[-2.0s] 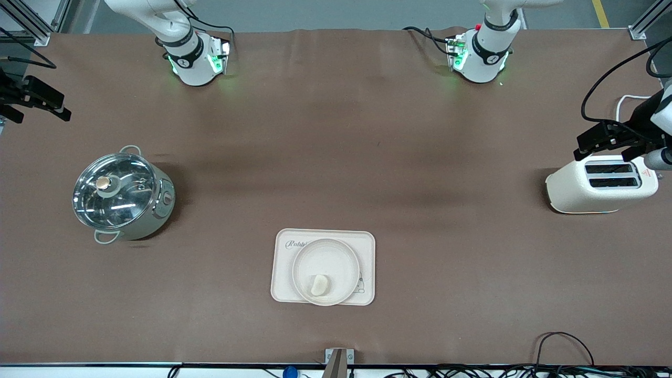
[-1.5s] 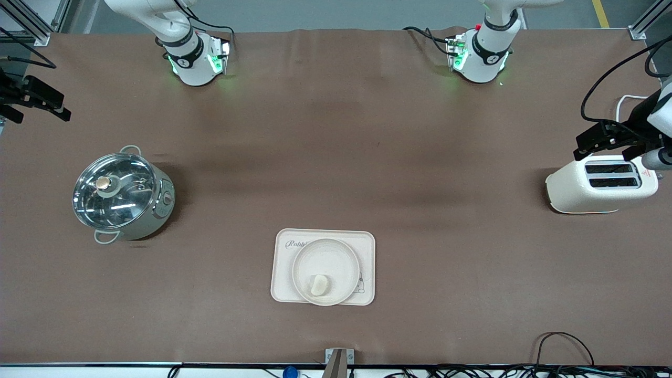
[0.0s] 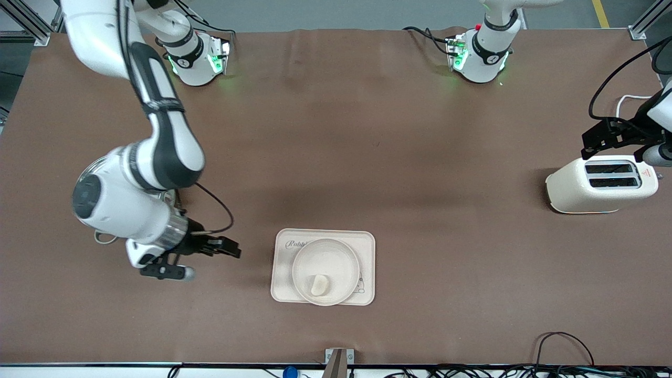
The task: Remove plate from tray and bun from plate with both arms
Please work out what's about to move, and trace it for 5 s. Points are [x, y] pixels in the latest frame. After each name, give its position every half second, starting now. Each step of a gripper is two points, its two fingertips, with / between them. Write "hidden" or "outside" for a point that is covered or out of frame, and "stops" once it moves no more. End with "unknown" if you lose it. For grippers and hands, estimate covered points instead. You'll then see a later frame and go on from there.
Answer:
round white plate: [326, 272] [326, 272] [326, 272] [326, 272] [326, 272] [326, 270] [326, 268] [328, 266] [331, 254] [328, 214] [334, 189]
small pale bun: [319, 285] [319, 285] [319, 285] [319, 285] [319, 285] [321, 284] [322, 283] [325, 282] [329, 271] [328, 231] [336, 203]
robot's right gripper: [214, 253]/[238, 255] [260, 263]/[280, 265] [280, 262]/[298, 264] [288, 262]/[301, 263] [291, 263]/[301, 264] [294, 263]/[298, 264] [295, 264]/[296, 265] [295, 266]/[296, 266] [298, 255]/[299, 255] [292, 216]/[294, 215] [302, 193]/[303, 192]

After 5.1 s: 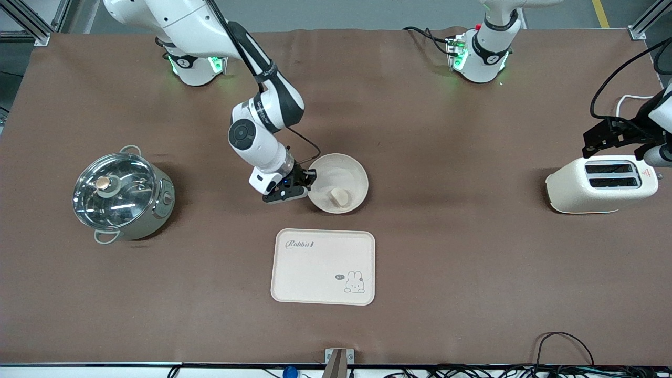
robot's left gripper: [586, 154]/[635, 156] [586, 154]/[634, 155] [586, 154]/[634, 155] [553, 147]/[598, 146] [447, 163]/[483, 162] [363, 189]/[394, 182] [332, 194]/[358, 185] [330, 199]/[353, 190] [338, 201]/[346, 198] [391, 207]/[394, 206] [471, 230]/[473, 230]
robot's right gripper: [307, 189]/[308, 189] [307, 188]/[310, 188] [302, 195]/[314, 192] [257, 199]/[284, 194] [135, 184]/[170, 182] [70, 160]/[108, 160] [51, 150]/[91, 148] [42, 148]/[84, 145] [35, 147]/[79, 144] stops

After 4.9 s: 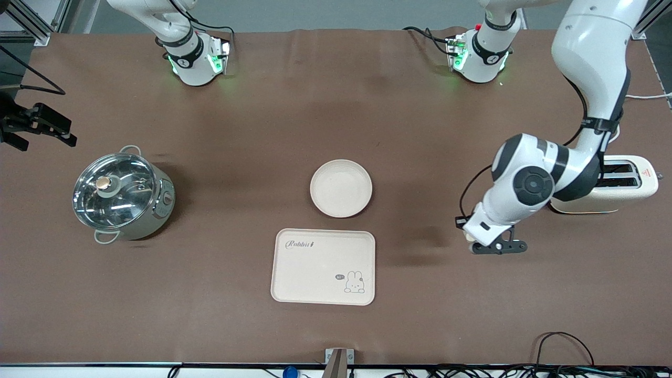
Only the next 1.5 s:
robot's left gripper: [469, 229]/[471, 229] [455, 228]/[468, 228] [471, 240]/[502, 238] [500, 210]/[539, 207]

